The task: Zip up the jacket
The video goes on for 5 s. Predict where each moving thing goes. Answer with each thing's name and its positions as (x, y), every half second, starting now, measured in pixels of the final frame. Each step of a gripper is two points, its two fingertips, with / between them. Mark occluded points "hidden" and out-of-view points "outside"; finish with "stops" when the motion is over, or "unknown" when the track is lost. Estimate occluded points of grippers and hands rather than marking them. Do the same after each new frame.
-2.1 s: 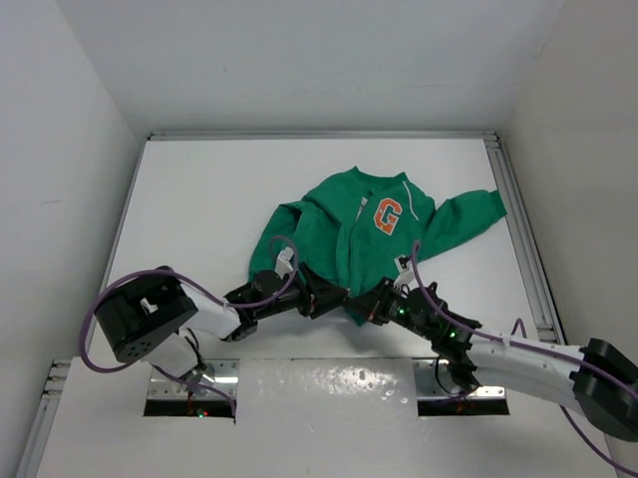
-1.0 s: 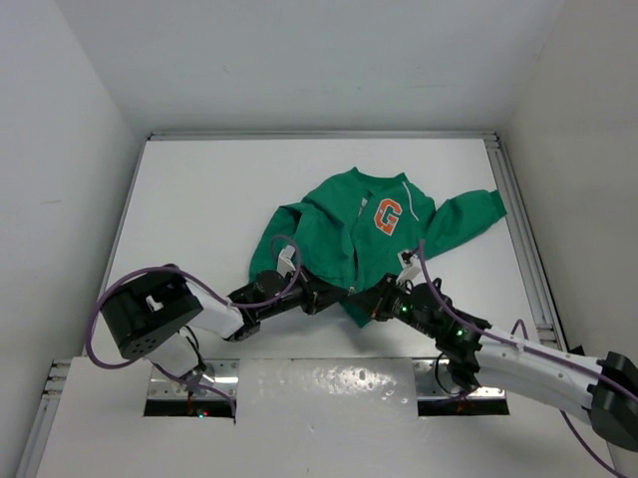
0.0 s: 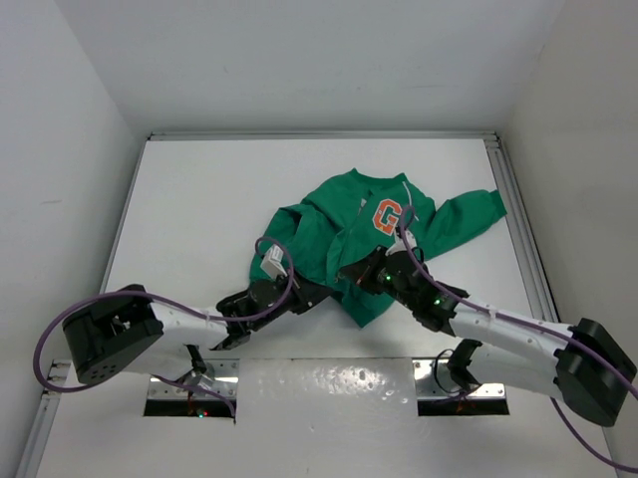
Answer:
green jacket with orange G: (362, 238) (362, 239) (360, 246) (360, 248) (359, 250) stops
robot's left gripper: (331, 291)/(332, 291) (328, 295)/(329, 295) (318, 312)/(319, 312) (321, 315)/(322, 314) stops
robot's right gripper: (342, 267)/(342, 268) (339, 265)/(340, 265) (346, 251)/(346, 251) (333, 300)/(334, 300) (327, 312)/(333, 307) (323, 320)/(330, 311) (327, 320)/(331, 314) (324, 314)/(330, 307) (322, 314)/(326, 308) (327, 313)/(329, 309) (327, 310)/(329, 307)

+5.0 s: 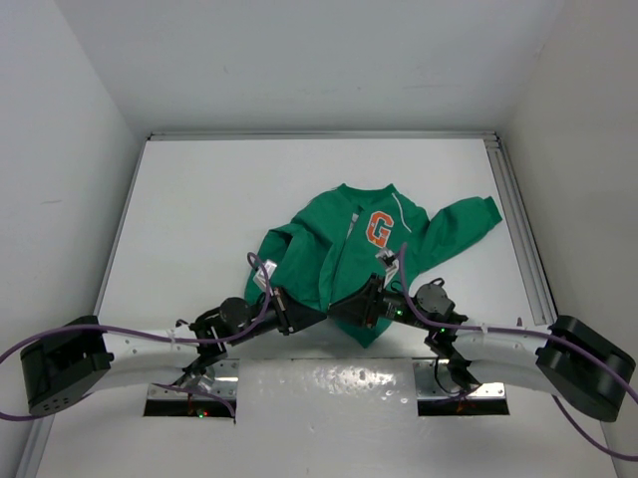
robot's left gripper: (325, 315)/(326, 315) (325, 316)/(326, 316) (325, 317)/(326, 317) (324, 318)/(325, 317) (320, 317)/(327, 315) (322, 315)/(327, 313) (324, 309)/(328, 307) (327, 306)/(328, 305) (325, 303)/(325, 303) (320, 305)/(321, 305) (309, 304)/(310, 304)
robot's right gripper: (327, 310)/(328, 306) (326, 313)/(329, 310) (325, 314)/(326, 312) (326, 315)/(327, 315) (328, 316)/(328, 315) (328, 314)/(328, 313) (328, 312)/(328, 312) (331, 304)/(331, 304) (334, 284)/(335, 284) (344, 262)/(345, 261) (362, 201)/(363, 201)

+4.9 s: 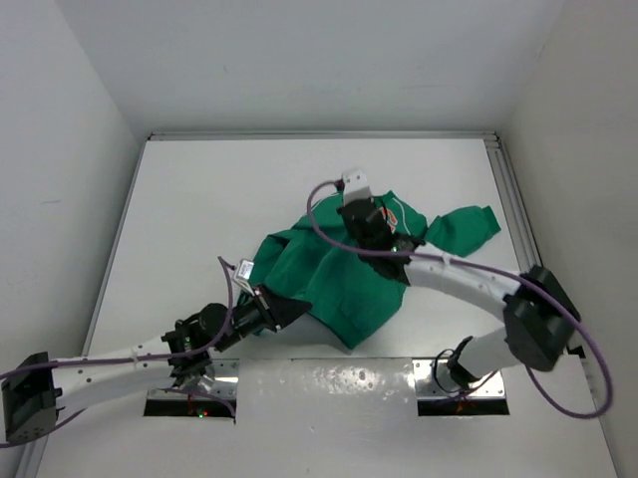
robot's left gripper: (311, 304)/(312, 304) (293, 306)/(294, 306) (287, 310)/(290, 310) (276, 282)/(289, 280) (299, 282)/(317, 283) (300, 293)/(317, 295) (295, 302)/(312, 304) (295, 304)/(309, 306) (297, 306)/(306, 307) (299, 304)/(302, 304) (290, 304)/(293, 305)
robot's right gripper: (359, 208)/(360, 208) (409, 143)/(410, 143) (370, 197)/(371, 197) (366, 262)/(373, 262) (357, 232)/(358, 232) (341, 235)/(346, 232) (345, 236)/(352, 232) (350, 233)/(354, 231) (357, 225)/(358, 225) (368, 214)/(369, 213) (377, 180)/(378, 180)

